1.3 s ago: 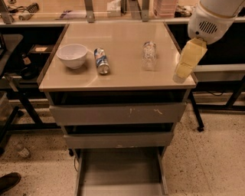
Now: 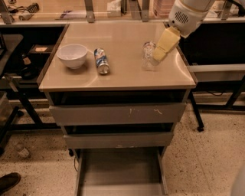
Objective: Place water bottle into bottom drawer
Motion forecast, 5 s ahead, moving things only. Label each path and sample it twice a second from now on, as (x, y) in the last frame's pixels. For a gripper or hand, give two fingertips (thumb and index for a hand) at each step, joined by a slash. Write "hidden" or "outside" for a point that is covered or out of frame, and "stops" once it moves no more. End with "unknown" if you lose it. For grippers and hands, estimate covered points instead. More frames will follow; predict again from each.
robot gripper with yellow fingers: (154, 63)/(181, 36) (149, 61)/(179, 37) (145, 59)/(177, 38) (137, 57)/(170, 41) (130, 57)/(164, 43) (126, 57)/(160, 44) (127, 56)/(160, 43) (128, 56)/(162, 44) (130, 58)/(163, 46) (132, 59)/(165, 47) (134, 60)/(163, 49)
human hand: outside outside outside outside outside outside outside (6, 147)/(0, 144) (10, 149)/(0, 144) (14, 150)/(1, 146) outside

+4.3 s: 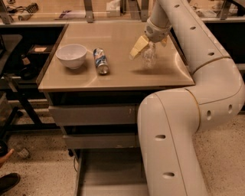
clear plastic water bottle: (149, 55) (149, 55) (149, 55) (148, 53) (146, 52) (149, 51) (157, 49) (168, 53) (176, 56) (174, 64) (175, 64)
robot gripper with yellow fingers: (131, 59)/(164, 46) (133, 60)/(164, 48) (135, 61)/(161, 50) (140, 61)/(155, 52) (141, 61)/(153, 53) (144, 60)/(156, 52) (152, 59)/(165, 50) (162, 62)/(175, 54) (170, 66)/(184, 57) (168, 73)/(181, 64) (168, 73)/(182, 64)

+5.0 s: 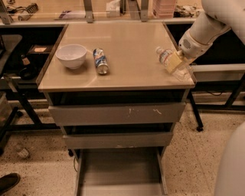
clear plastic water bottle: (175, 64) (179, 76) (183, 89) (186, 89) (190, 97) (189, 108) (180, 119) (166, 132) (154, 142) (152, 145) (148, 154)
robot gripper with yellow fingers: (168, 73)/(182, 64) (172, 87)/(186, 76) (176, 100)/(190, 88) (179, 100)/(193, 88) (183, 109)/(196, 96) (181, 121)/(195, 108) (173, 132)/(186, 118) (160, 145)/(172, 132) (149, 153)/(160, 142) (147, 156)/(158, 145) (142, 164)/(154, 154)

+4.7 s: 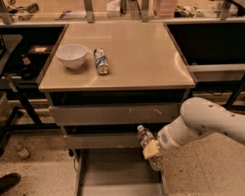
clear plastic water bottle: (150, 148) (147, 157) (144, 163) (140, 168) (135, 178) (132, 180) (128, 182) (125, 184) (124, 183) (122, 182) (120, 181)
robot gripper with yellow fingers: (145, 158)/(157, 148) (141, 166)/(152, 157) (137, 172)/(149, 163) (133, 177)/(145, 168) (128, 185)/(139, 177) (125, 187)/(136, 180) (122, 189)/(133, 182) (119, 190)/(130, 183) (118, 188)/(129, 182) (116, 186)/(127, 181) (114, 185)/(124, 179)

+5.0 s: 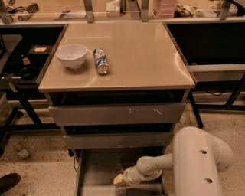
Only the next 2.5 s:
clear plastic water bottle: (120, 181) (118, 179) (117, 178) (116, 178) stops
robot gripper with yellow fingers: (114, 185)/(124, 179) (113, 183)/(123, 178) (111, 182)/(121, 177) (110, 183)/(120, 178) stops

